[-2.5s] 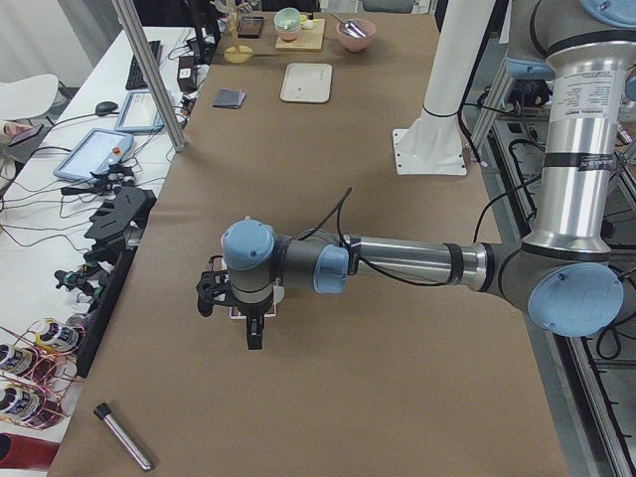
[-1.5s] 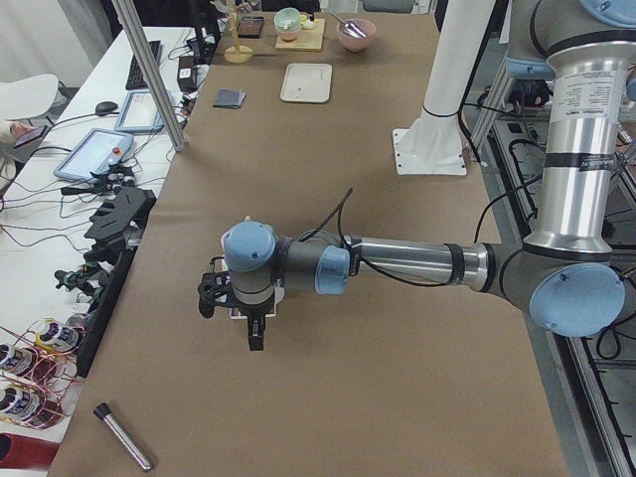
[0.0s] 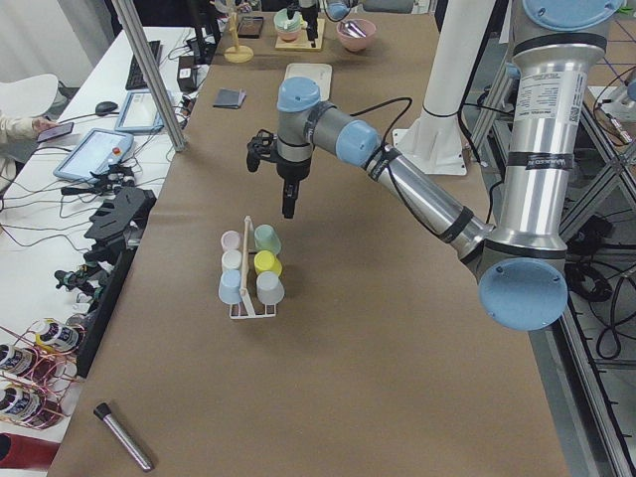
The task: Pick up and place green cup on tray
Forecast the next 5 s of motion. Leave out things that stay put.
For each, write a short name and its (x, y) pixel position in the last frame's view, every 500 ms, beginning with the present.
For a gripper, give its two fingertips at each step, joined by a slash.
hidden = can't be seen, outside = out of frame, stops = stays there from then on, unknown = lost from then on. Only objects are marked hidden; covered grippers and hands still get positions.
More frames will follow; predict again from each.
left gripper: (287, 218)/(290, 208) (295, 196)/(294, 187) (299, 204)/(292, 190) (302, 214)/(289, 195) (305, 225)/(287, 201) (301, 236)/(285, 212) (297, 246)/(283, 223) (293, 247)/(280, 225) (289, 249)/(277, 226) (285, 249)/(273, 227) (277, 249)/(266, 226)
right gripper: (313, 47)/(313, 43) (311, 54)/(311, 50) (311, 59)/(311, 55) (311, 64)/(311, 59) (311, 68)/(311, 63) (312, 67)/(312, 63) (312, 67)/(312, 63) (312, 66)/(312, 62) (311, 65)/(311, 61) (311, 63)/(311, 60) (309, 58)/(309, 54)

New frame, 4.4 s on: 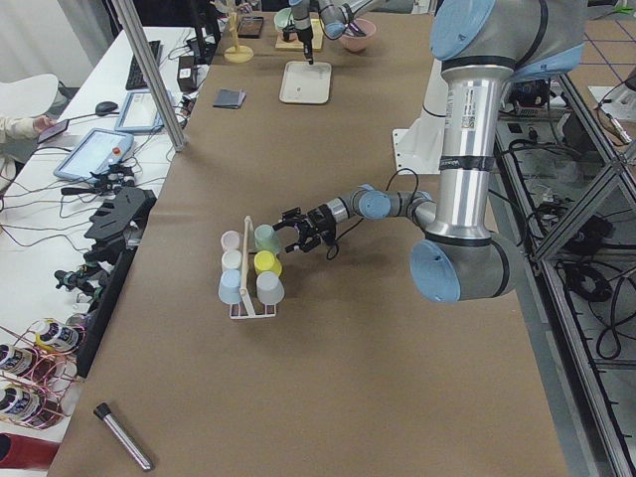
green cup: (267, 240) (267, 240) (267, 240) (267, 240) (267, 240) (265, 236) (262, 225) (264, 210) (273, 196) (282, 183) (295, 165)
cream rectangular tray: (305, 82) (304, 82) (302, 76) (303, 87) (304, 102) (313, 124) (320, 144) (322, 154) (319, 158) stops
left gripper: (286, 249)/(274, 228) (278, 249)/(267, 226) (275, 251)/(265, 229) (273, 251)/(264, 230) (272, 250)/(264, 231) (268, 247)/(261, 227) (265, 237)/(259, 216) (267, 221)/(261, 201) (277, 204)/(267, 186) (287, 188)/(273, 171) (296, 169)/(291, 157)
right gripper: (311, 65)/(311, 61) (309, 59)/(309, 55) (307, 54)/(307, 50) (308, 64)/(308, 60) (310, 79)/(310, 75) (316, 100)/(316, 96) (321, 118)/(321, 114) (322, 125)/(322, 120) (318, 121)/(318, 115) (314, 117)/(314, 111) (309, 87)/(309, 82)

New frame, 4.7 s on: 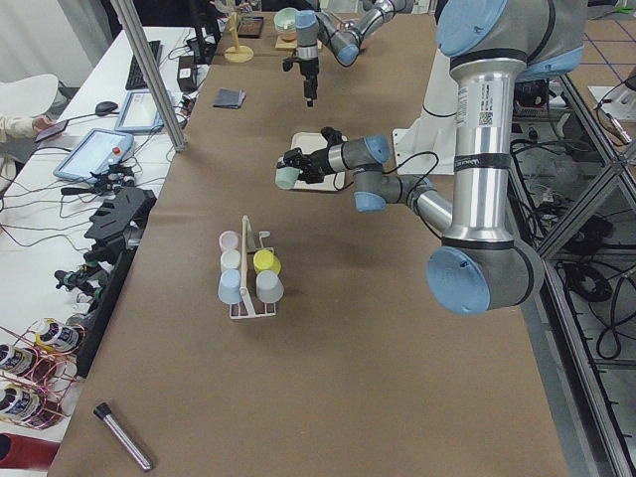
green cup: (288, 176) (299, 159) (309, 142) (313, 142) (315, 146) stops
left gripper: (294, 180)/(278, 165) (297, 163)/(297, 153) (300, 146)/(316, 141) (304, 146)/(322, 141) (306, 149)/(324, 144) (305, 151)/(325, 145) (304, 151)/(326, 146) (303, 153)/(327, 147) (300, 150)/(325, 144) (295, 135)/(318, 130) (269, 135)/(284, 128)
right gripper: (310, 106)/(310, 100) (308, 77)/(308, 72) (306, 48)/(306, 43) (311, 30)/(311, 25) (316, 16)/(316, 12) stops

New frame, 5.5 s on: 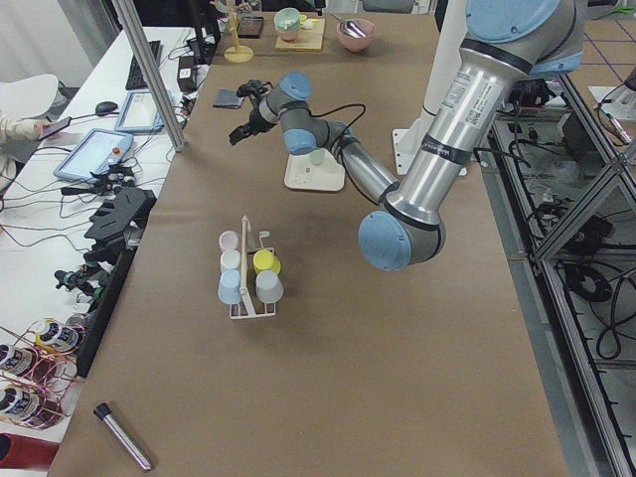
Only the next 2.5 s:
left gripper: (233, 142)/(237, 133) (200, 228)/(200, 219) (233, 294)/(232, 284) (272, 358)/(271, 346) (281, 356)/(280, 344) (286, 354)/(285, 341)

